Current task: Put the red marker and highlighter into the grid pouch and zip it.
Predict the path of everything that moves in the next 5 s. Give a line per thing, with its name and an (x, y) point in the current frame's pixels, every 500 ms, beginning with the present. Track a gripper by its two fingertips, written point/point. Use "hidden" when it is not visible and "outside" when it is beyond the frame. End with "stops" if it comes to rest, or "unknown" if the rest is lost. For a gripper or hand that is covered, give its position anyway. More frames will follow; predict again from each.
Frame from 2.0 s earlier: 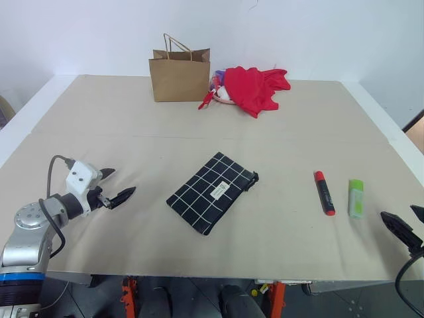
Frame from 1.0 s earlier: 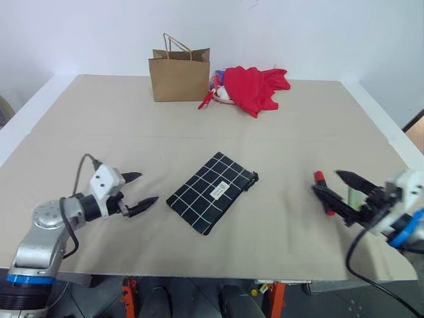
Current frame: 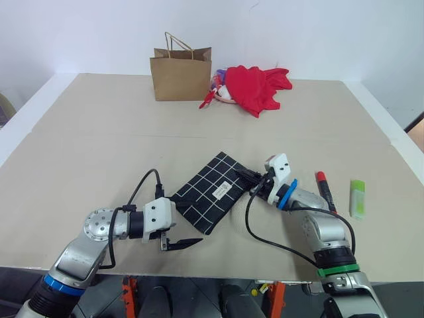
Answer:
black grid-pattern zipper pouch: (212, 193) (213, 193) (213, 194) (214, 192) (214, 189) (214, 185) (214, 184) (213, 183) (217, 174) (215, 170) (218, 172)
left gripper: (197, 203)/(203, 239) (198, 196)/(203, 232) (207, 203)/(205, 242) (209, 199)/(208, 234) (204, 193)/(204, 225) (194, 187)/(196, 220) (197, 192)/(198, 225) (205, 188)/(201, 219) (200, 193)/(200, 202) (199, 190)/(198, 194) (198, 186)/(196, 191)
right gripper: (235, 172)/(238, 170) (235, 172)/(238, 169) (235, 172)/(237, 170) (233, 173)/(236, 170) (232, 173)/(235, 171) (232, 174)/(235, 171) (232, 174)/(234, 171) (231, 174)/(233, 171) (231, 176)/(234, 173) (235, 168)/(243, 159) (250, 169)/(265, 153)

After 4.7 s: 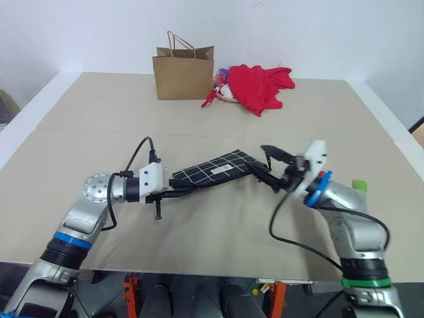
black grid-pattern zipper pouch: (217, 170) (219, 172) (221, 175) (222, 176) (222, 176) (222, 175) (225, 174) (227, 173) (229, 174) stops
left gripper: (197, 185)/(195, 190) (198, 186)/(196, 191) (198, 187)/(196, 192) (198, 188)/(197, 193) (198, 188)/(197, 193) (199, 187)/(198, 193) (204, 186)/(202, 191) (206, 185)/(205, 190) (206, 185)/(205, 191) (202, 184)/(200, 190) (201, 183)/(199, 190)
right gripper: (246, 164)/(260, 146) (253, 172)/(268, 158) (261, 181)/(276, 169) (266, 188)/(282, 179) (263, 180)/(271, 175) (250, 175)/(252, 173) (212, 180)/(215, 177) (202, 180)/(208, 175) (240, 178)/(256, 173) (311, 182)/(337, 184) (308, 193)/(330, 193)

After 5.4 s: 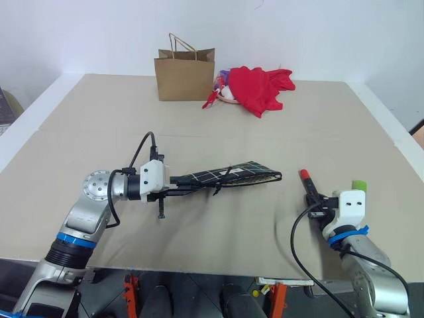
black grid-pattern zipper pouch: (231, 177) (234, 178) (238, 181) (242, 184) (243, 184) (242, 185) (241, 185) (242, 187) stops
red-capped marker: (313, 191) (296, 186) (285, 186) (274, 186) hidden hidden hidden hidden hidden hidden hidden
green highlighter: (357, 199) (358, 199) (360, 199) (361, 199) (361, 199) (361, 199) (361, 199) (332, 198) (297, 196) (280, 197) (270, 195)
left gripper: (201, 183)/(199, 189) (203, 185)/(201, 192) (205, 188)/(204, 194) (207, 190)/(206, 197) (209, 192)/(208, 198) stops
right gripper: (307, 194)/(317, 192) (293, 191)/(300, 185) (286, 192)/(290, 184) (279, 194)/(279, 182) (291, 187)/(301, 173) (315, 182)/(334, 169) (346, 199)/(368, 199) (324, 202)/(338, 194) (297, 205)/(302, 189) (283, 206)/(286, 188) (273, 204)/(275, 183)

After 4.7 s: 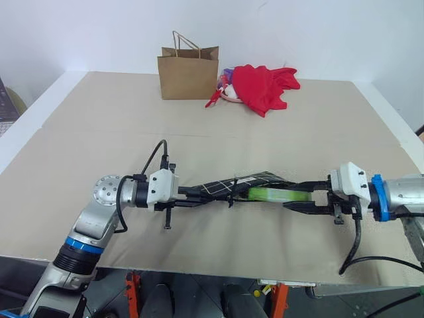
green highlighter: (280, 195) (263, 194) hidden hidden hidden hidden hidden hidden hidden hidden hidden
left gripper: (211, 194)/(209, 201) (212, 194)/(211, 201) (211, 191)/(209, 199) (211, 192)/(210, 199) (212, 192)/(211, 199) (213, 193)/(211, 199) (212, 192)/(211, 199) (212, 192)/(211, 198) (210, 191)/(208, 197) (204, 190)/(202, 194) (197, 182)/(198, 196)
right gripper: (282, 204)/(285, 187) (267, 205)/(268, 180) (260, 224)/(257, 176) (248, 216)/(247, 174) (236, 208)/(236, 171) (226, 203)/(226, 170) (229, 201)/(229, 180) (233, 198)/(233, 189) (254, 201)/(254, 197) (288, 200)/(288, 197) (302, 191)/(305, 182)

